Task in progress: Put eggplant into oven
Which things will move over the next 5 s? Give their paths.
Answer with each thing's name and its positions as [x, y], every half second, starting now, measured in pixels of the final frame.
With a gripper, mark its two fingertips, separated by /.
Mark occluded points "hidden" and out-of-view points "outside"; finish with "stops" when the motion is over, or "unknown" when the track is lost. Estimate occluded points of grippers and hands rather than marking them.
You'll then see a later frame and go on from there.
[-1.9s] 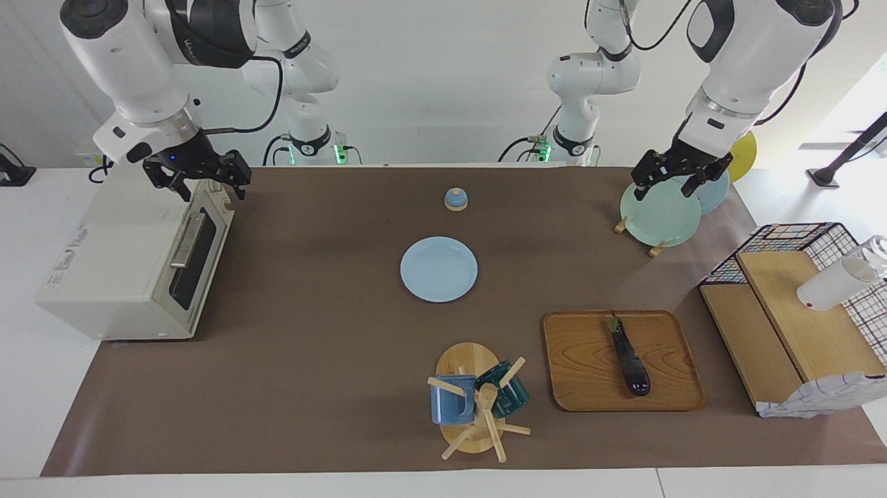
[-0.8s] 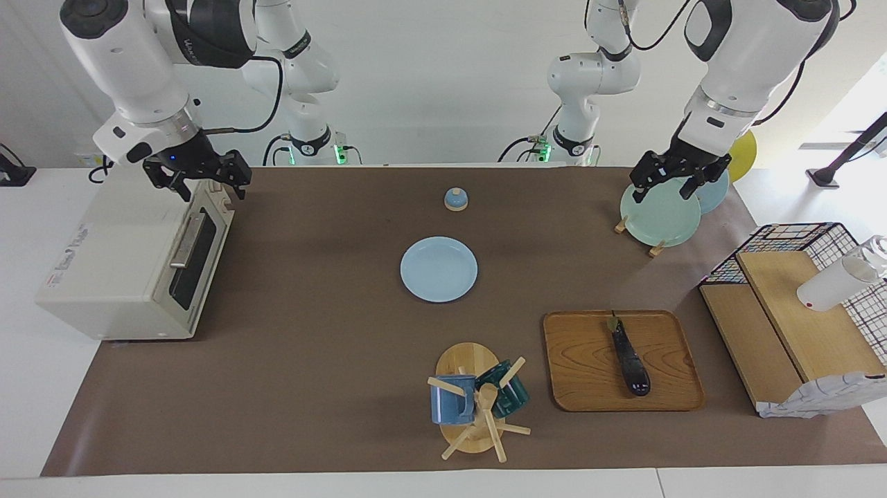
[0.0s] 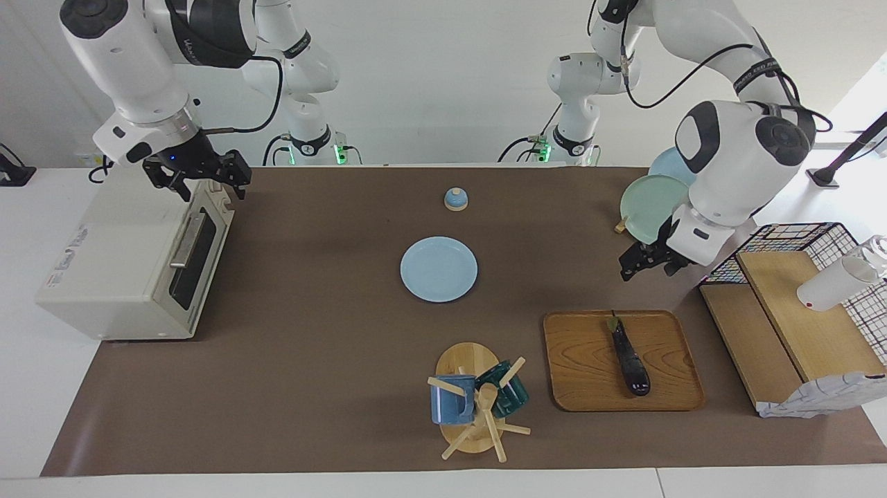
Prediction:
dark purple eggplant: [631, 358] [631, 358] [631, 358] [631, 358] [631, 358] [635, 349] [633, 300] [545, 235] [482, 240] [446, 247] [442, 257]
oven door with glass window: [198, 261] [198, 261] [198, 261] [198, 261] [198, 261] [203, 262] [218, 266] [236, 277] stops
robot's left gripper: [629, 276]/[669, 271] [623, 327]/[663, 321] [616, 359]/[655, 355] [613, 360]/[653, 359] [612, 360]/[648, 359] [624, 358]/[640, 358] [624, 290]/[641, 289] [539, 237]/[555, 236] [455, 240]/[470, 240] [435, 251]/[450, 251] [432, 260]/[447, 260]
robot's right gripper: [189, 198]/[240, 196] [195, 200]/[235, 199] [207, 219]/[208, 219] [194, 230]/[195, 230] [191, 235]/[191, 235] [210, 241]/[210, 241] [254, 262]/[254, 261] [278, 282]/[279, 282] [300, 288]/[300, 288] [315, 284]/[331, 283] [309, 282]/[350, 278]

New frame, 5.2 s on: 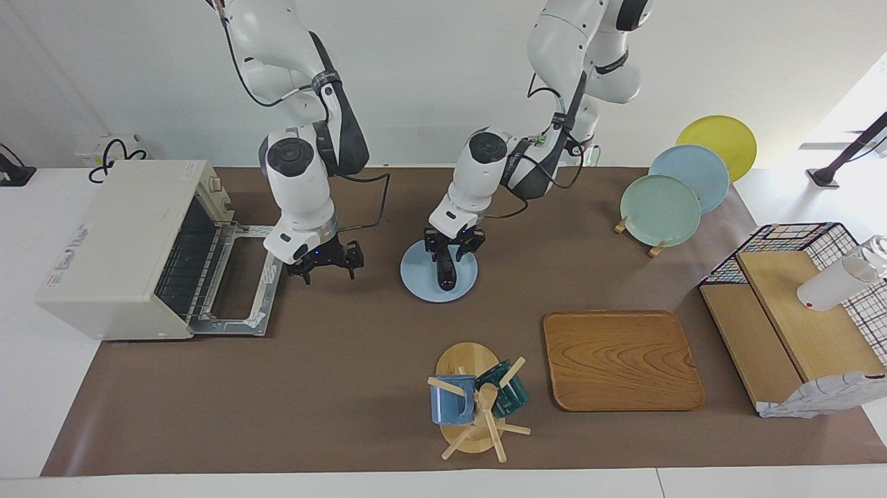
dark purple eggplant: [442, 263] [441, 263] [441, 263] [441, 263] [441, 263] [432, 263] [419, 263] [358, 273] [216, 275] [195, 266] [193, 258]
light blue plate: [439, 268] [439, 268] [439, 268] [439, 268] [439, 268] [433, 268] [423, 267] [350, 277] [222, 273] [202, 263] [196, 257]
robot's left gripper: [435, 265]/[462, 265] [514, 260]/[552, 258] [622, 235]/[664, 232] [632, 220]/[677, 218] [629, 195]/[674, 194] stops
robot's right gripper: [309, 282]/[350, 278] [330, 276]/[371, 269] [443, 257]/[481, 253] [465, 267]/[494, 264] [464, 268]/[484, 265] [467, 267]/[476, 266] [455, 258]/[456, 258] [350, 268]/[351, 268] [260, 261]/[262, 260] [241, 253]/[242, 252] [234, 247]/[235, 247]

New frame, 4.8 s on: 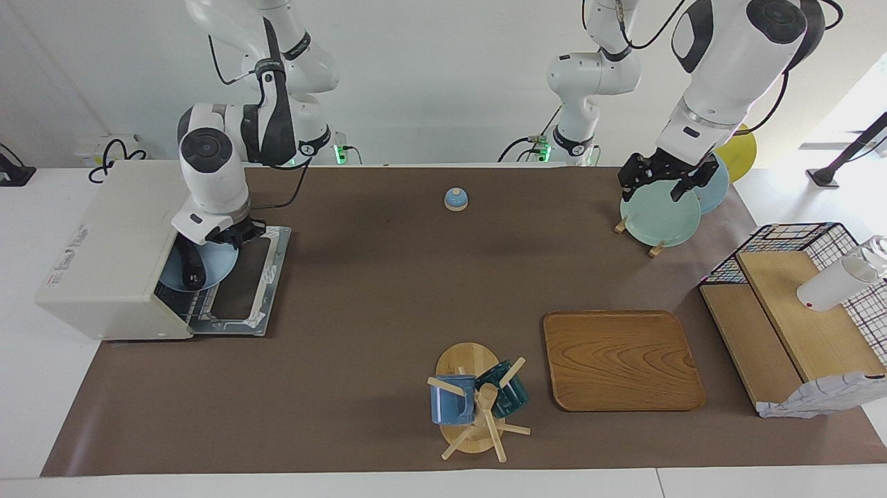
dark purple eggplant: [190, 260] [200, 255] [209, 252] [209, 251] [209, 250] [204, 250] [188, 250] hidden hidden hidden hidden
light blue plate: [195, 257] [197, 256] [200, 256] [200, 256] [200, 256] [195, 255] [178, 254] [167, 253] stops
oven door with glass window: [240, 279] [240, 279] [240, 279] [240, 279] [240, 279] [234, 277] [215, 267] [202, 262] stops
robot's right gripper: [237, 247]/[238, 247] [227, 252]/[237, 251] [255, 255]/[268, 253] [291, 278]/[292, 278] [285, 281]/[285, 281] [282, 281]/[282, 281] [259, 265]/[259, 265] [198, 242]/[198, 242] [197, 214]/[206, 213] [183, 213]/[223, 210] [206, 200]/[257, 198]

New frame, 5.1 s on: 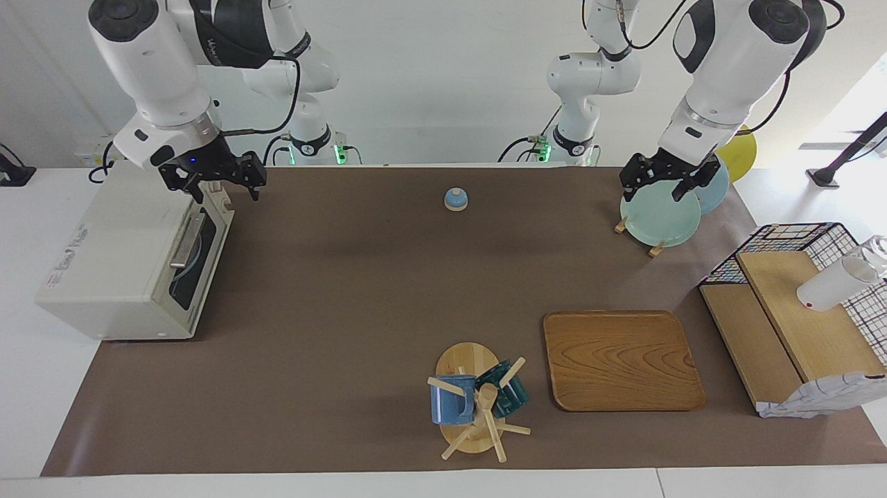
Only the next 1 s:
robot's right gripper: [202, 200]/[254, 197] [196, 199]/[248, 197] [182, 201]/[233, 201]

